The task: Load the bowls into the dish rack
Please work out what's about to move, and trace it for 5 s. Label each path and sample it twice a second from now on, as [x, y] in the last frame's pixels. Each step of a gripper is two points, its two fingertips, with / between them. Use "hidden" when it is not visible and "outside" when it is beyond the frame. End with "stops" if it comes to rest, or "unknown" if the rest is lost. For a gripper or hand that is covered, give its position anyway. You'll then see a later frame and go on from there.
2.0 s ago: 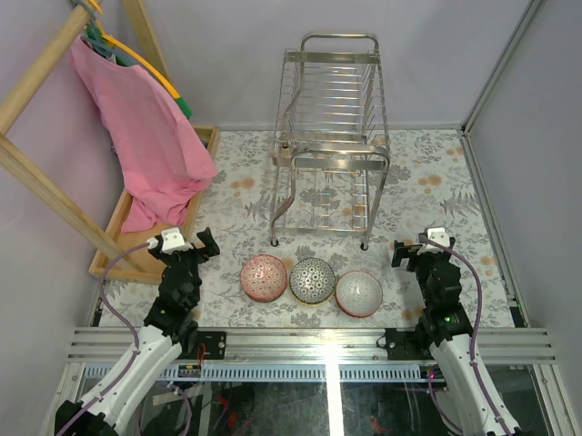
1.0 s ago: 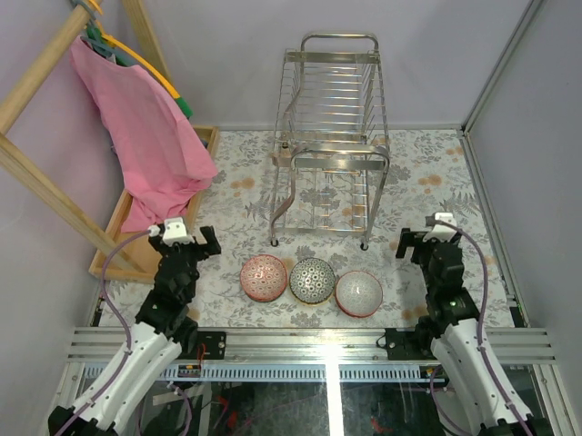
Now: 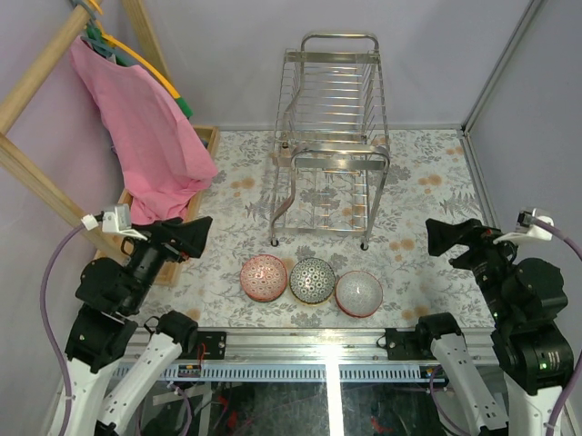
robot's left gripper: [186, 216]/[213, 216] [219, 226]/[244, 232] [221, 234]/[246, 240] [222, 245]/[245, 248] [197, 250]/[224, 241] [213, 260]/[240, 254] [219, 263]/[245, 260] [222, 264]/[247, 263] [223, 267]/[248, 265] stops
robot's right gripper: [429, 216]/[461, 223] [432, 230]/[461, 242] [389, 244]/[415, 255] [374, 262]/[397, 272] [372, 275]/[391, 286] [374, 284]/[386, 291] [374, 285]/[381, 288] [374, 292]/[377, 292] [375, 283]/[380, 283] [377, 279]/[380, 279] [375, 284]/[378, 284]

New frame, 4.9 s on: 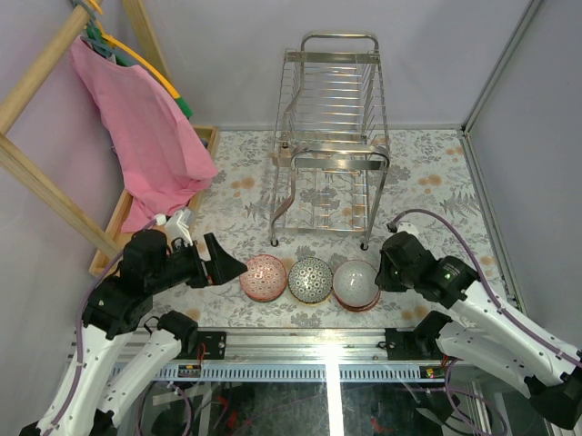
pale grey bowl: [356, 283] [356, 287] [356, 289] [356, 289] [356, 289] [356, 289] [356, 289] [356, 289] [357, 290] [357, 290] [340, 279]
brown lattice patterned bowl: [356, 290] [356, 291] [356, 291] [356, 292] [356, 292] [356, 292] [356, 292] [357, 292] [359, 293] [370, 298] [372, 299]
robot's left gripper: [226, 269]/[249, 266] [234, 260]/[256, 256] [237, 257]/[259, 253] [249, 256]/[274, 253] [306, 306]/[334, 317] [341, 310]/[351, 311] [340, 310]/[357, 313] [337, 304]/[352, 306] [339, 298]/[342, 299] [339, 292]/[339, 292] [325, 278]/[325, 278]
robot's right gripper: [375, 280]/[378, 281] [375, 285]/[377, 285] [366, 271]/[378, 272] [364, 267]/[377, 266] [367, 268]/[380, 268] [368, 270]/[379, 270] [371, 272]/[382, 272] [369, 273]/[379, 274] [370, 273]/[380, 273] [370, 273]/[383, 273] [372, 268]/[385, 267]

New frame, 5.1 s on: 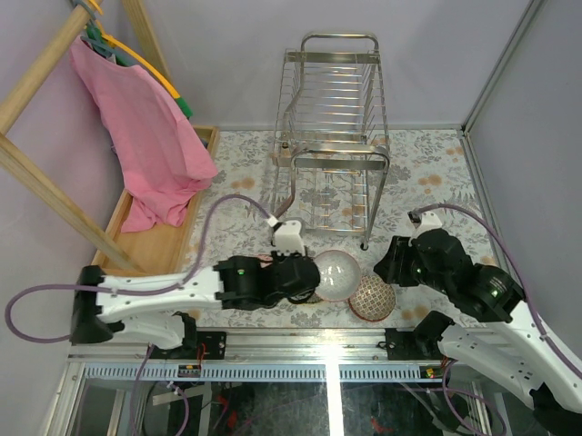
pale grey bowl: [336, 276] [272, 248] [252, 219] [241, 192] [248, 174] [259, 164] [269, 156] [292, 151] [309, 146] [309, 140] [306, 136]
robot's left gripper: [314, 274]/[314, 274] [252, 251]/[252, 251] [211, 225]/[211, 225] [218, 195]/[218, 195] [232, 175]/[232, 175] [235, 163]/[235, 163] [248, 149]/[248, 149] [283, 143]/[283, 143] [289, 138]/[289, 138] [288, 133]/[288, 133] [286, 127]/[286, 127]
robot's right gripper: [373, 267]/[385, 267] [374, 266]/[386, 266] [374, 265]/[386, 265] [377, 264]/[388, 264] [381, 261]/[393, 261] [383, 261]/[395, 261] [377, 260]/[390, 260] [373, 259]/[386, 258] [370, 261]/[383, 260] [361, 260]/[375, 258] [357, 259]/[371, 257]

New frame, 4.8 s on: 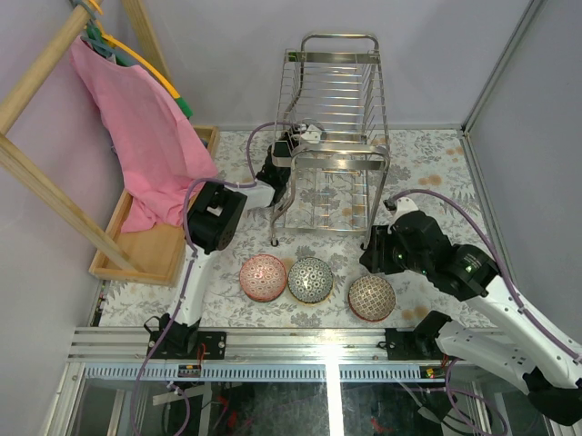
pink shirt: [149, 138] [149, 138] [149, 138] [149, 138] [149, 138] [149, 138] [146, 139] [135, 140] [147, 137] stops
robot's left gripper: [287, 126]/[287, 126] [280, 127]/[280, 127] [282, 133]/[282, 133] [279, 139]/[283, 142] [268, 134]/[282, 142] [242, 136]/[263, 144] [200, 153]/[228, 151] [182, 181]/[208, 167] [204, 222]/[224, 213] [226, 245]/[250, 239] [232, 258]/[256, 254]
robot's right gripper: [359, 259]/[372, 257] [356, 259]/[369, 257] [355, 259]/[368, 257] [356, 261]/[369, 258] [357, 260]/[370, 258] [358, 263]/[376, 260] [361, 266]/[382, 263] [361, 273]/[384, 269] [355, 286]/[372, 283] [343, 293]/[369, 290] [329, 280]/[349, 274]

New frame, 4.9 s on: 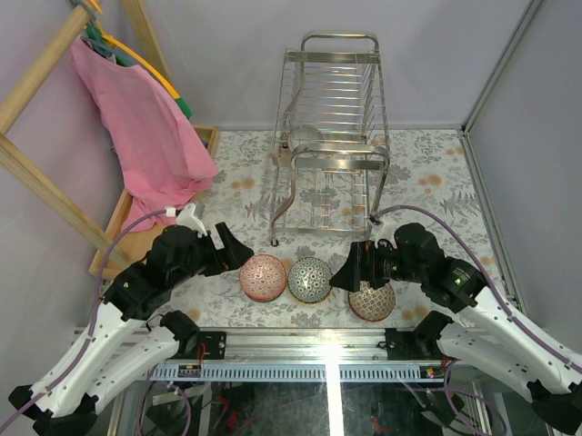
black and white patterned bowl: [310, 280] [310, 280] [310, 280] [310, 280] [310, 280] [310, 279] [314, 275] [314, 273] [316, 271] [322, 273] [331, 277]
robot's left gripper: [231, 257]/[255, 253] [242, 266]/[264, 264] [250, 273]/[273, 274] [254, 283]/[277, 283] [262, 288]/[286, 290] [265, 291]/[288, 294] [270, 288]/[294, 291] [280, 282]/[304, 285] [299, 273]/[304, 273] [306, 270]/[306, 270] [313, 274]/[313, 274]
robot's right gripper: [329, 281]/[350, 276] [331, 275]/[347, 272] [324, 272]/[340, 267] [320, 275]/[334, 271] [319, 272]/[330, 268] [327, 269]/[329, 269] [332, 263]/[332, 263] [332, 262]/[332, 262] [335, 260]/[335, 260] [338, 263]/[344, 261] [340, 265]/[344, 263]

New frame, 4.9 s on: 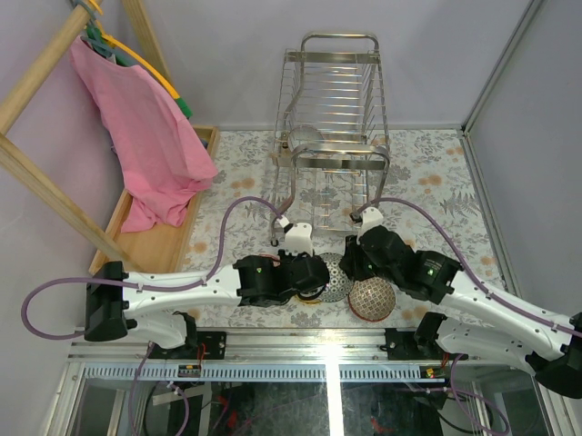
black and white patterned bowl: [329, 277] [343, 277] [366, 274] [400, 260] [422, 223] [433, 192] [425, 175] [414, 176] [400, 162] [375, 140] [358, 133]
robot's left gripper: [313, 274]/[313, 274] [305, 265]/[322, 266] [266, 261]/[296, 262] [260, 260]/[293, 263] [262, 263]/[295, 265] [258, 267]/[292, 268] [244, 267]/[275, 266] [237, 265]/[267, 268] [229, 270]/[257, 273] [231, 270]/[259, 274] [236, 269]/[265, 273]
robot's right gripper: [339, 264]/[345, 262] [352, 270]/[352, 270] [382, 274]/[382, 274] [417, 254]/[418, 254] [455, 214]/[455, 214] [448, 188]/[448, 188] [457, 177]/[457, 177] [440, 192]/[441, 192] [413, 170]/[413, 170] [380, 144]/[381, 144] [374, 138]/[374, 138]

